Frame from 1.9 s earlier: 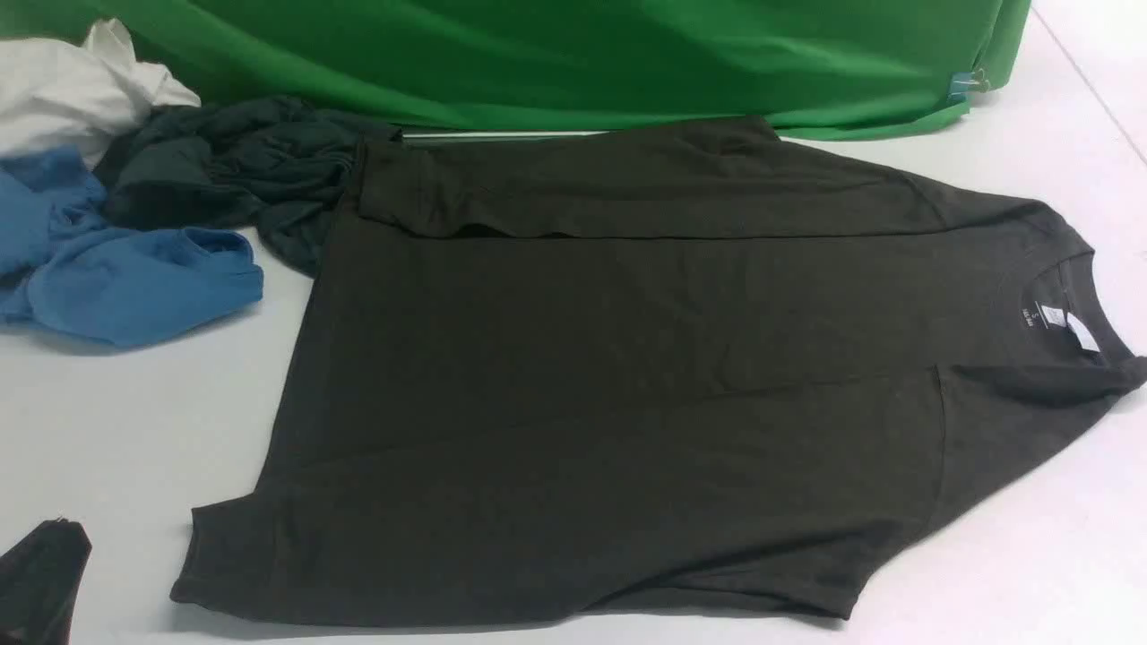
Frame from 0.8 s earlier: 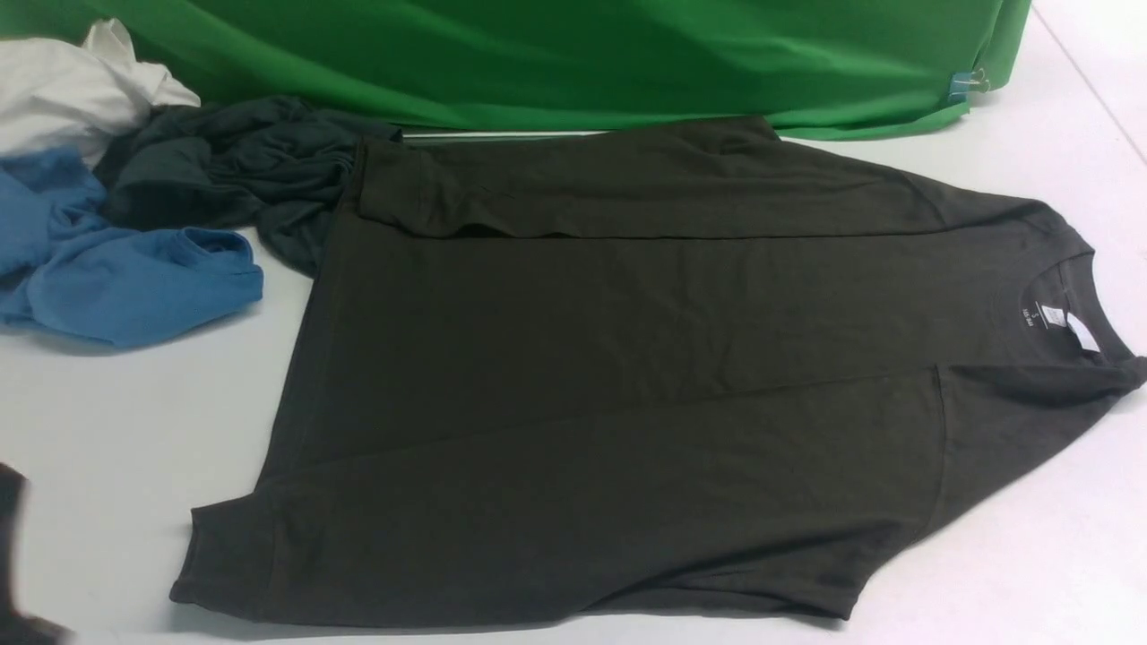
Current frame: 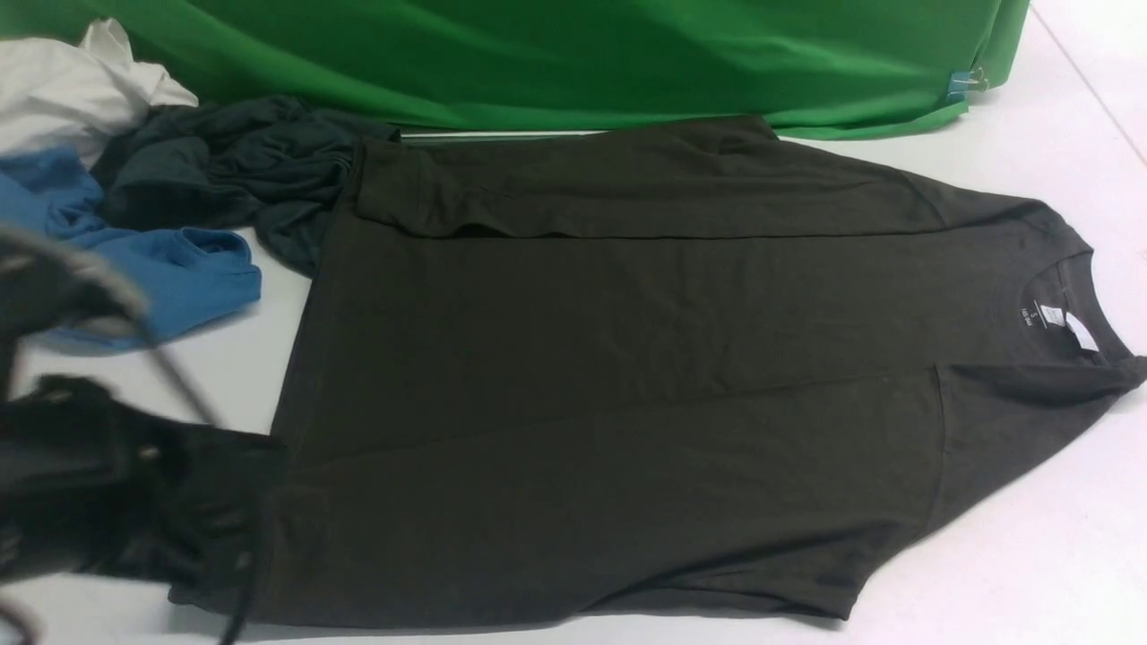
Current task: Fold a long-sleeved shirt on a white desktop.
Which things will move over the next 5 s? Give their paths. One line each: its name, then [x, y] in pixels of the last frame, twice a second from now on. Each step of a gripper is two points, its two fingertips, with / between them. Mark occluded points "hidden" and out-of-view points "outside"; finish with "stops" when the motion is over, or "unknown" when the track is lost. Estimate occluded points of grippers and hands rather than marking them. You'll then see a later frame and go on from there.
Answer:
robot's left gripper: [264, 461]/[268, 463] [351, 569]/[353, 572] [357, 553]/[359, 556] [385, 561]/[387, 564] [256, 500]/[293, 537] [279, 423]/[304, 467] [297, 473]/[310, 503] [306, 464]/[307, 467] [340, 317]/[341, 320] [361, 193]/[362, 196] [386, 248]/[388, 250]

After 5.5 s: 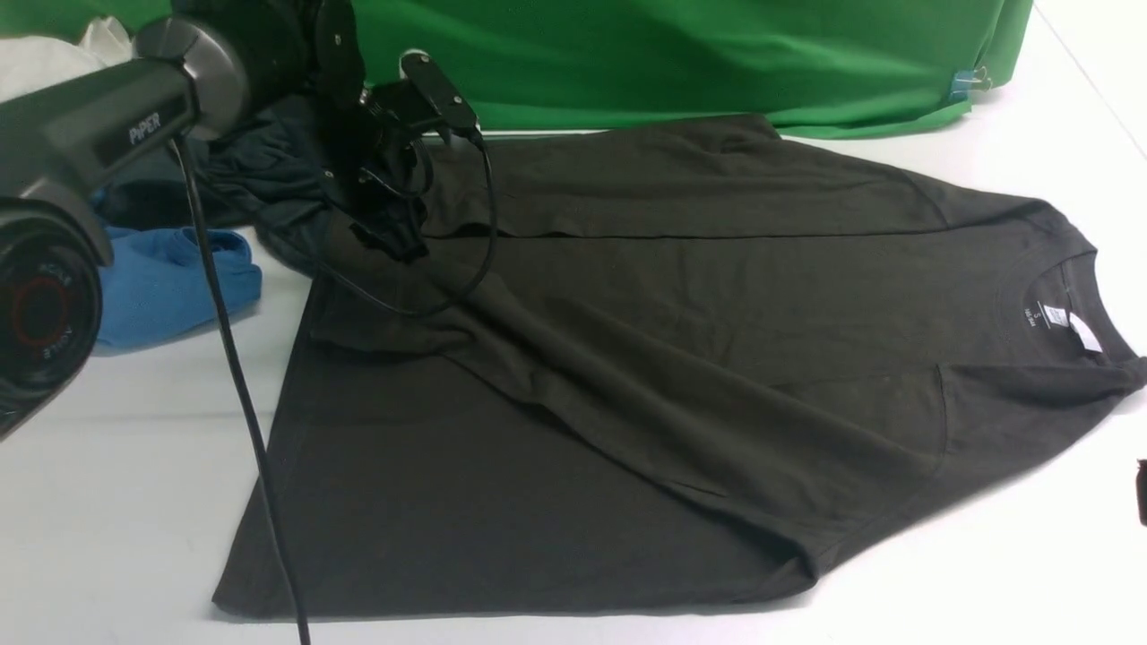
dark grey long-sleeved shirt: [645, 364] [645, 364] [645, 364] [645, 364] [645, 364] [645, 364] [645, 364] [645, 364] [646, 366] [648, 379] [649, 387]
robot's left gripper: [391, 230]/[405, 252] [362, 234]/[373, 245] [386, 414]/[388, 415] [363, 460]/[364, 462] [374, 405]/[376, 407] [283, 257]/[286, 260] [284, 284]/[287, 287] [286, 297]/[289, 300] [286, 298]/[289, 301] [285, 299]/[287, 302] [290, 320]/[292, 323]
robot's right gripper: outside [997, 502]/[1049, 443] [820, 535]/[860, 497] [753, 574]/[803, 534] [800, 578]/[809, 570] [808, 606]/[813, 601] [759, 575]/[800, 541] [773, 558]/[802, 538] [789, 552]/[794, 548] [826, 589]/[830, 585] [808, 497]/[870, 445]

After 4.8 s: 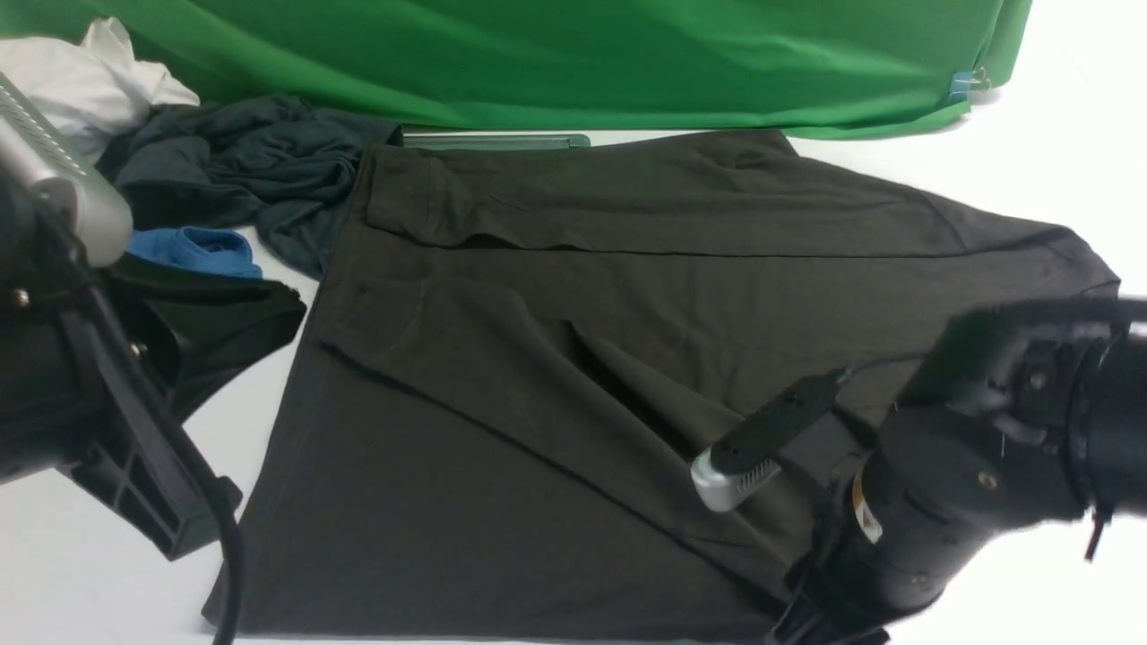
robot's left gripper: [283, 313]/[286, 315] [306, 326]/[309, 329] [325, 337]/[328, 339] [331, 340]/[333, 343] [330, 345]/[333, 348] [329, 353]/[331, 356] [330, 356]/[333, 359] [395, 295]/[397, 297] [363, 178]/[372, 182] [363, 203]/[402, 219] [392, 211]/[397, 212]
robot's right gripper: [820, 625]/[866, 586] [899, 394]/[947, 354] [924, 441]/[953, 400] [946, 438]/[951, 431] [1016, 467]/[1021, 464] [1058, 482]/[1106, 459] [1012, 425]/[1022, 425] [1060, 359]/[1078, 358] [903, 300]/[922, 292] [891, 323]/[910, 312] [886, 316]/[907, 304]

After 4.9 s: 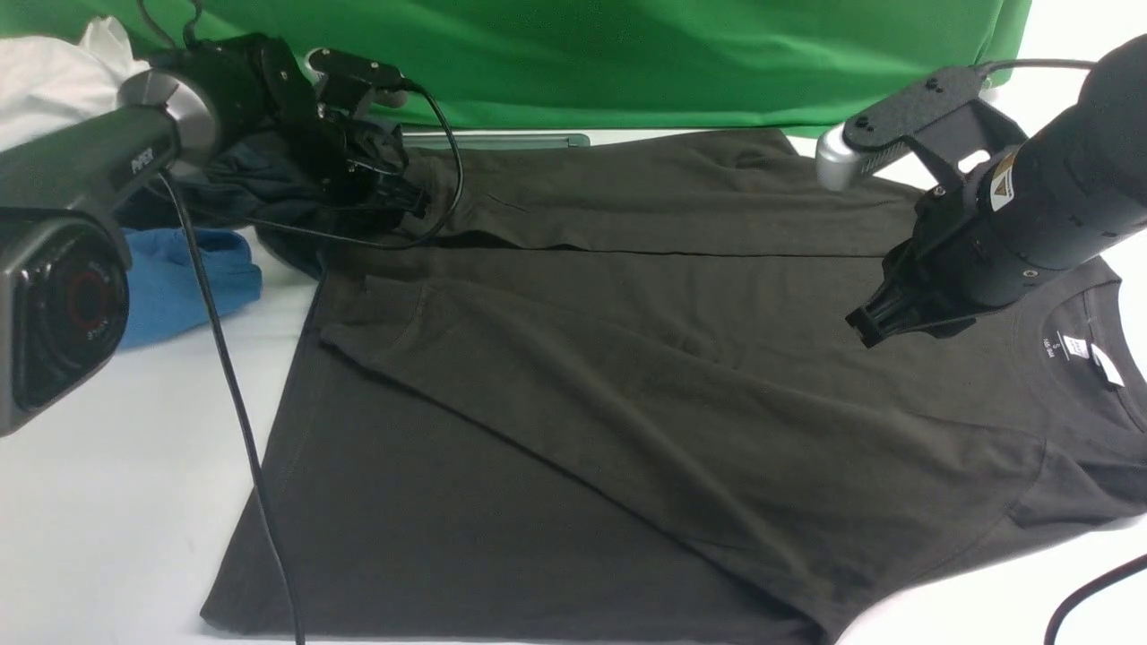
dark grey long-sleeved shirt: [656, 389] [656, 389] [656, 392] [656, 394] [656, 394] [656, 394] [656, 394] [656, 394] [653, 413] [651, 425] [653, 433]
robot's left gripper: [387, 213]/[396, 217] [384, 167]/[389, 169] [363, 179]/[368, 180] [328, 238]/[337, 240] [290, 223]/[339, 234] [372, 379]/[374, 382] [268, 582]/outside [277, 589]/[273, 642] [253, 591]/[255, 595] [244, 613]/[246, 617] [254, 614]/[256, 618]
robot's right gripper: [886, 317]/[907, 305] [885, 317]/[908, 304] [888, 324]/[912, 310] [889, 327]/[915, 313] [903, 324]/[930, 307] [1046, 375]/[1051, 372] [1035, 374]/[1040, 371] [1023, 380]/[1028, 376] [1037, 400]/[1069, 388] [1095, 528]/outside [1063, 518]/[1125, 545]

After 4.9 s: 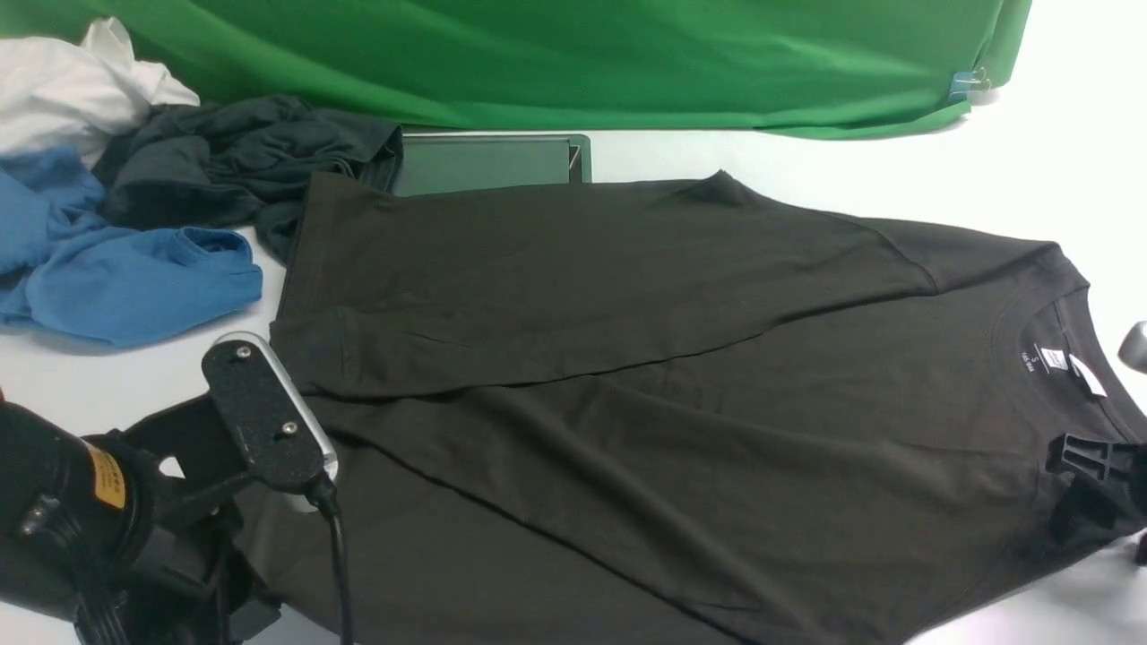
dark grey long-sleeved shirt: [651, 425] [660, 457] [684, 438] [690, 393] [690, 362] [690, 347] stops
robot's left gripper: [256, 610]/[258, 615] [234, 635]/[236, 640] [226, 564]/[229, 569] [269, 340]/[272, 343] [294, 267]/[296, 270] [346, 219]/[348, 222] [324, 190]/[336, 201] [333, 177]/[335, 178] [413, 228]/[415, 229] [442, 287]/[443, 288] [495, 291]/[497, 292]
robot's right gripper: [1060, 520]/[1136, 555] [1104, 557]/[1112, 559] outside [1102, 336]/[1110, 337] [1044, 272]/[1050, 273] [1004, 270]/[1041, 278] [893, 274]/[898, 273] [738, 333]/[741, 333] [793, 175]/[799, 174] [695, 258]/[701, 255] [711, 194]/[718, 192]

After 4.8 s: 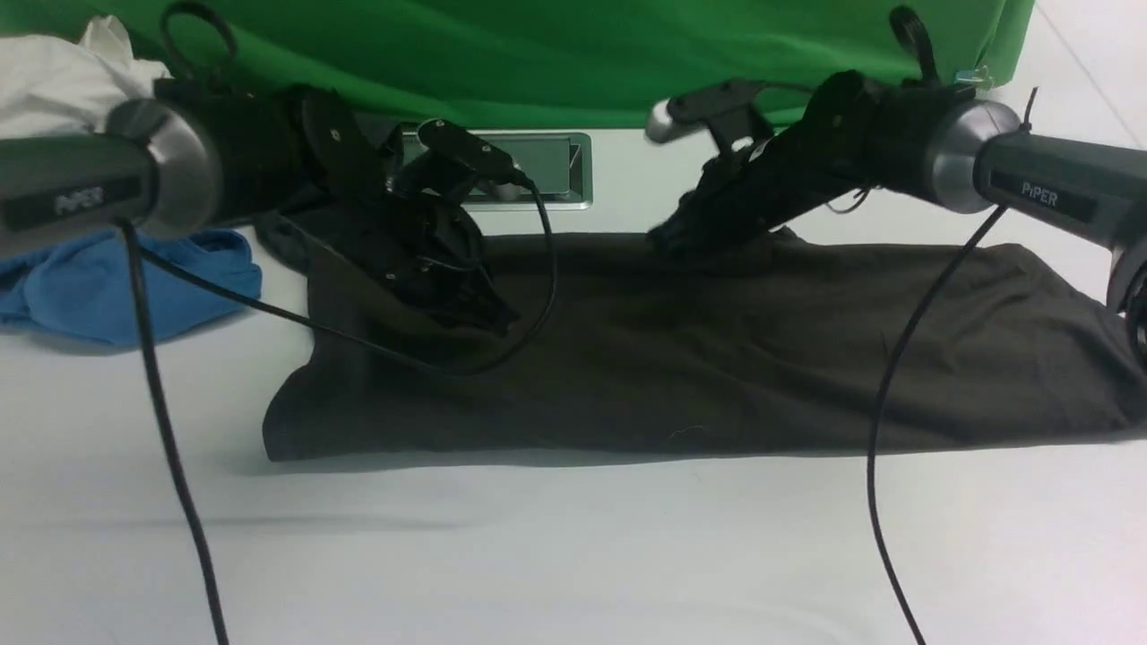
dark grey long-sleeved shirt: [690, 346] [690, 346] [690, 346] [692, 346] [772, 358] [824, 357] [768, 345] [691, 341] [680, 357] stops
robot's left gripper: [490, 316]/[492, 317] [517, 262]/[519, 263] [523, 143]/[525, 145] [450, 203]/[452, 205] [339, 358]/[342, 360] [315, 330]/[317, 332] [314, 323]/[317, 326] [313, 315]/[316, 318] [314, 315]/[317, 317] [454, 306]/[456, 307] [487, 424]/[488, 426]
robot's right gripper: [676, 234]/[683, 232] [884, 185]/[892, 183] [1086, 325]/outside [1092, 358]/outside outside outside [902, 53]/[915, 56] [593, 164]/[606, 165] [494, 209]/[559, 214] [851, 259]/[858, 258] [846, 286]/[852, 285]

